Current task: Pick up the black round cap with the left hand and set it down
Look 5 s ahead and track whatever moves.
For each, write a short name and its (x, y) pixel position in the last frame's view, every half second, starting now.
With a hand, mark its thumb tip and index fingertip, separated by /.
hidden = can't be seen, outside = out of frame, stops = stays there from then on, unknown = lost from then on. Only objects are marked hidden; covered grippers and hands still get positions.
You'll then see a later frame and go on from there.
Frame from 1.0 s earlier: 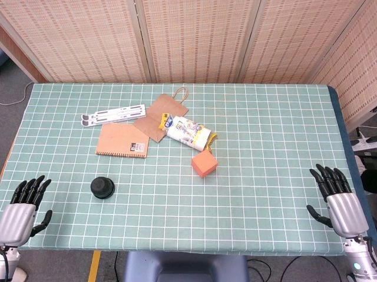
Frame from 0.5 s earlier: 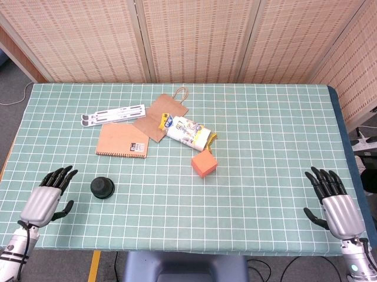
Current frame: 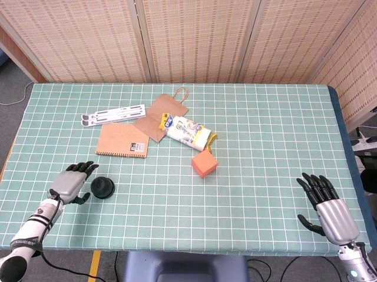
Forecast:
black round cap: (102, 187) (102, 187) (102, 187) (102, 187) (102, 187) (101, 187) (102, 184) (105, 175) (110, 160) (98, 172) (64, 174)
black round base tray: (103, 188) (103, 188) (103, 188) (103, 188) (103, 188) (102, 188) (103, 186) (108, 176) (116, 161) (102, 173) (66, 175)
left robot hand: (89, 194)/(98, 166) (99, 198)/(110, 169) (103, 199)/(113, 172) (103, 198)/(111, 174) (102, 198)/(110, 175) (101, 197)/(108, 175) (100, 195)/(108, 172) (104, 187)/(112, 163) (110, 173)/(117, 148) (96, 183)/(106, 159) (64, 185)/(69, 161)

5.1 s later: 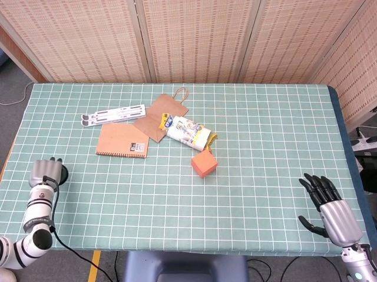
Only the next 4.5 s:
black round cap: (57, 173) (82, 184) (93, 185) (92, 186) (92, 186) (90, 184) (79, 181) (66, 182) (68, 184) (68, 184)
black round base tray: (58, 175) (83, 185) (93, 186) stops
left robot hand: (57, 185)/(61, 160) (80, 195)/(87, 171) (89, 197)/(99, 172) (89, 199)/(100, 172) (87, 198)/(97, 170) (86, 196)/(96, 168) (76, 193)/(83, 168) (63, 194)/(70, 167) (66, 196)/(73, 168) (67, 196)/(74, 167)

